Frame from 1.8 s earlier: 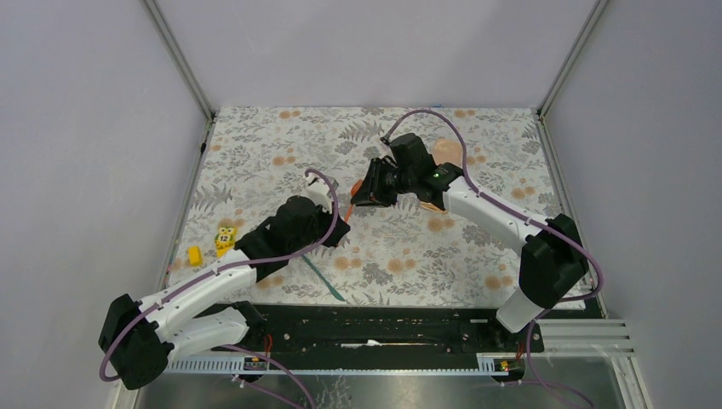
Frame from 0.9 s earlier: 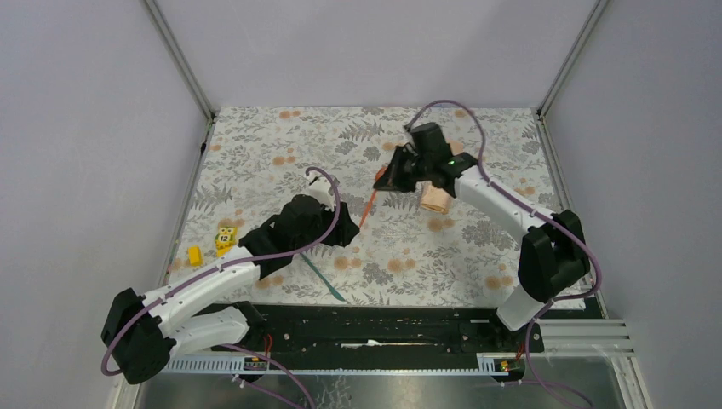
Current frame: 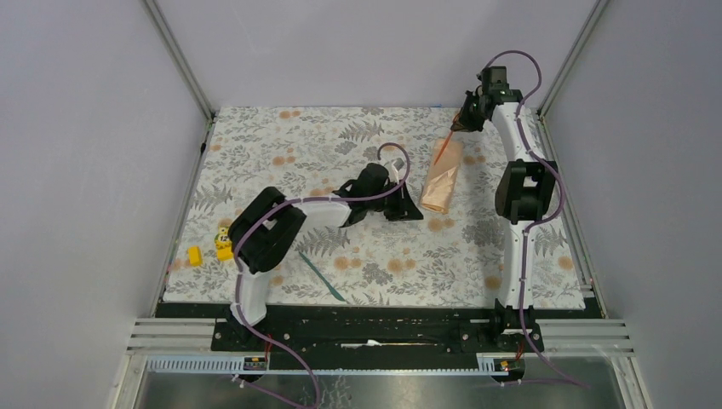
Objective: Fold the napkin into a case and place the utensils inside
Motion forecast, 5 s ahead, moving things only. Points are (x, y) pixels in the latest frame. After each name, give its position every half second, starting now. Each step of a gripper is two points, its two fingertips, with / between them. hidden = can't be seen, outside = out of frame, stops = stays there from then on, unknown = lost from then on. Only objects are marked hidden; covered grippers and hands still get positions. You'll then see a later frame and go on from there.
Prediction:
orange plastic utensil: (447, 142) (447, 150) (444, 157) (442, 164) (441, 169) (439, 172) stops
robot's left gripper: (423, 217)/(423, 216) (429, 217)/(429, 217) (431, 215)/(431, 215) (431, 215)/(431, 215) (432, 213)/(432, 213) (432, 213)/(432, 213) (432, 213)/(432, 213) (432, 213)/(432, 213) (427, 215)/(429, 215) (404, 228)/(415, 227) (339, 244)/(358, 239)
robot's right gripper: (453, 129)/(453, 129) (452, 137)/(452, 137) (449, 144)/(449, 144) (446, 152)/(446, 152) (443, 159)/(443, 159) (439, 163)/(439, 163) (437, 166)/(437, 166) (435, 168)/(437, 169) (432, 166)/(440, 170) (436, 146)/(449, 151) (377, 191)/(392, 191)

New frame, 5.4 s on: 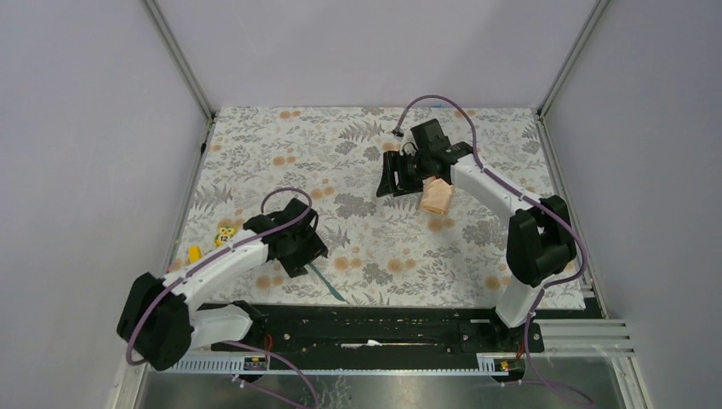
teal plastic knife: (323, 277) (323, 277) (330, 275) (349, 225) (353, 202) (349, 196) (345, 191) (347, 199) (350, 207) (352, 219) (349, 227)
robot's left gripper: (306, 270)/(324, 256) (305, 273)/(315, 261) (314, 265)/(314, 265) (339, 210)/(339, 210) (346, 191)/(346, 191) (339, 186)/(339, 186) (332, 184)/(332, 184) (330, 183)/(330, 183) (336, 211)/(331, 184) (330, 227)/(345, 219) (348, 238)/(353, 237)
robot's right gripper: (377, 195)/(392, 194) (380, 204)/(395, 203) (378, 217)/(393, 215) (361, 233)/(378, 225) (341, 251)/(352, 234) (336, 219)/(347, 203) (343, 201)/(352, 189) (341, 183)/(343, 181) (348, 165)/(348, 165) (359, 203)/(359, 203) (356, 209)/(356, 209)

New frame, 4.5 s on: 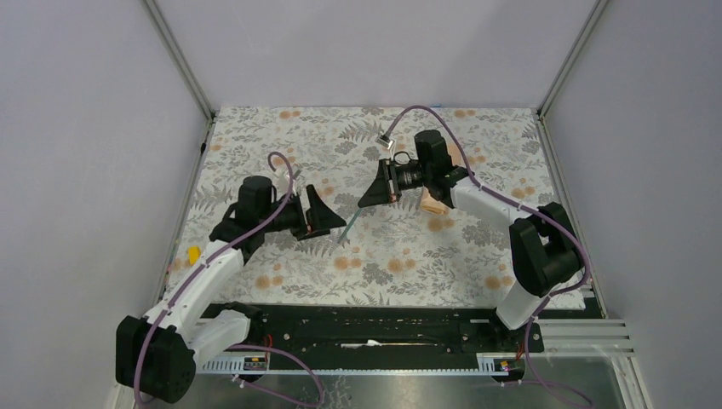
teal plastic knife: (352, 221) (349, 227) (334, 192) (334, 192) (335, 194) (352, 189) (400, 173) (448, 157) (450, 162) (450, 168) (450, 175)
robot's left gripper: (331, 230)/(346, 222) (349, 238)/(352, 237) (334, 222)/(334, 222) (328, 223)/(328, 223) (329, 226)/(329, 226) (322, 223)/(338, 223) (328, 228)/(348, 227) (330, 228)/(351, 226) (330, 229)/(352, 227) (331, 229)/(353, 228) (336, 230)/(357, 230)
robot's right gripper: (359, 204)/(359, 204) (356, 210)/(356, 210) (345, 204)/(353, 210) (330, 193)/(336, 196) (328, 203)/(328, 203) (370, 181)/(370, 181) (455, 135)/(455, 135) (454, 140)/(454, 140) (454, 143)/(454, 143) (451, 159)/(451, 159) (451, 168)/(451, 168)

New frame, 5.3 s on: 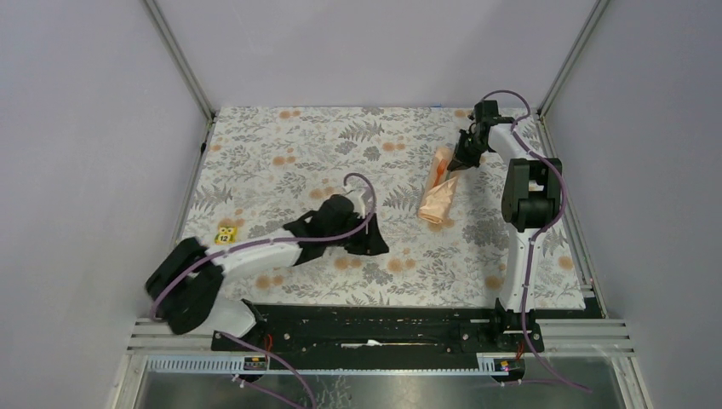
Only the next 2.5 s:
robot's left gripper: (376, 246)/(388, 248) (424, 228)/(427, 228) (434, 222)/(436, 221) (434, 222)/(436, 221) (433, 222)/(435, 222) (413, 225)/(426, 224)
robot's right gripper: (449, 169)/(449, 169) (449, 172)/(449, 172) (445, 177)/(445, 177) (445, 182)/(445, 182) (446, 178)/(451, 180) (430, 163)/(446, 165)

